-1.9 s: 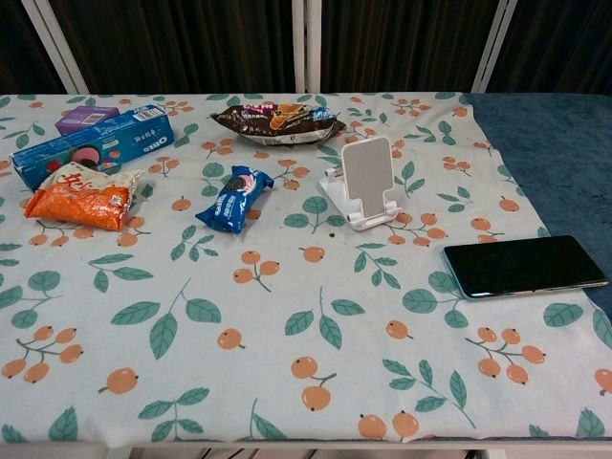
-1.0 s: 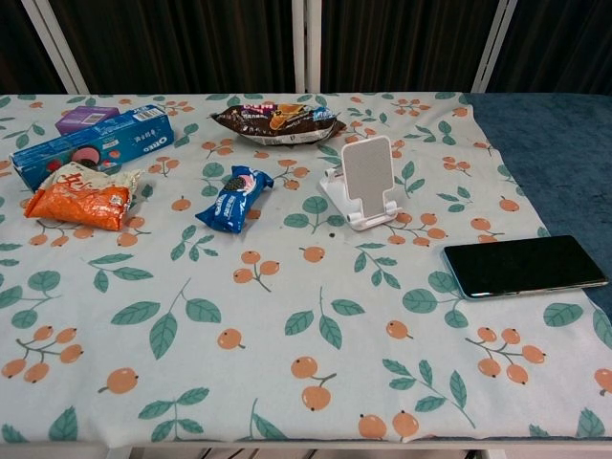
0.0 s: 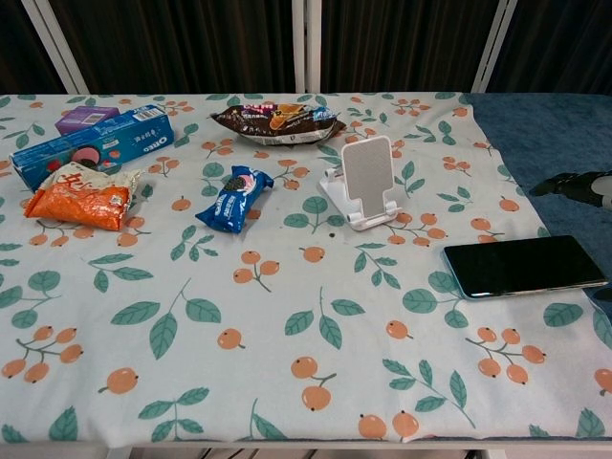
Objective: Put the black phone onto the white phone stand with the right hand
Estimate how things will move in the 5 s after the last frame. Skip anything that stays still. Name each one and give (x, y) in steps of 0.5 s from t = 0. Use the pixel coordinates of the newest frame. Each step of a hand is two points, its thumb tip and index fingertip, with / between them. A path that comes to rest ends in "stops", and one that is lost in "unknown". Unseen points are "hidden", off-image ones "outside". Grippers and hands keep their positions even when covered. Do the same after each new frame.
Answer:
black phone: (523, 266) (523, 266) (522, 265) (521, 264) (521, 264) (519, 254) (523, 244) (545, 142) (503, 29) (442, 57) (413, 67)
right robot hand: (594, 296)/(531, 192) (562, 297)/(505, 199) (542, 296)/(494, 219) (538, 296)/(500, 239) (537, 295)/(501, 239) (535, 286)/(501, 230) (536, 275)/(504, 219) (563, 179)/(525, 118) (547, 48)/(483, 0) (491, 48)/(406, 26) (452, 57)/(371, 64)

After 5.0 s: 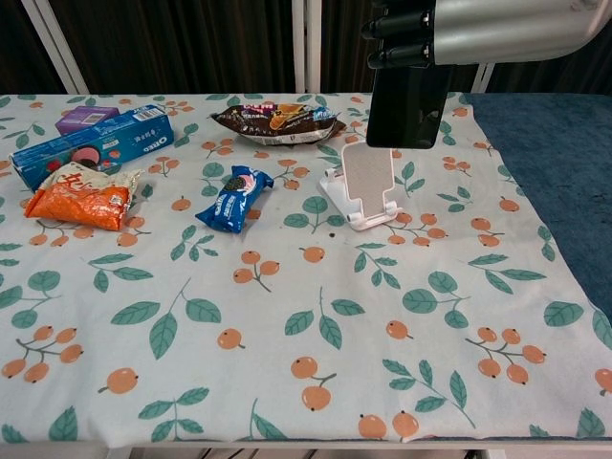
black phone: (413, 67) (410, 86) (377, 95) (369, 114) (372, 120) (374, 134) (375, 143) (373, 144) (374, 146) (373, 147) (369, 147)
right robot hand: (452, 57)/(371, 64) (446, 79)/(369, 101) (412, 90)/(337, 110) (404, 108)/(331, 125) (406, 116)/(334, 133) (410, 130)/(339, 147) (409, 138)/(339, 156) (407, 140)/(337, 158) (408, 142)/(338, 160) (406, 144)/(336, 162) (406, 143)/(315, 165)

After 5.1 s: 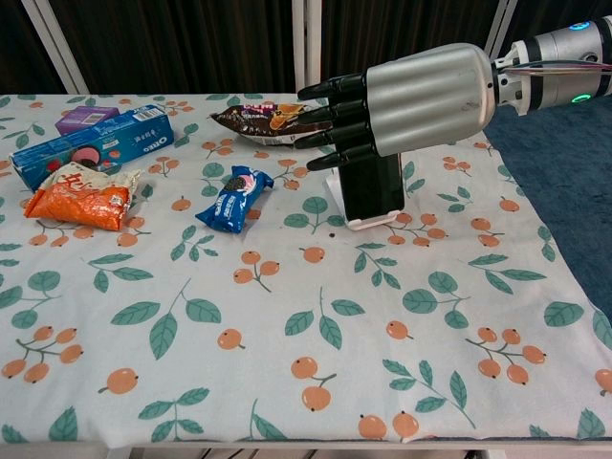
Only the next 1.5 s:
right robot hand: (406, 142)/(308, 166) (415, 107)/(309, 130) outside outside

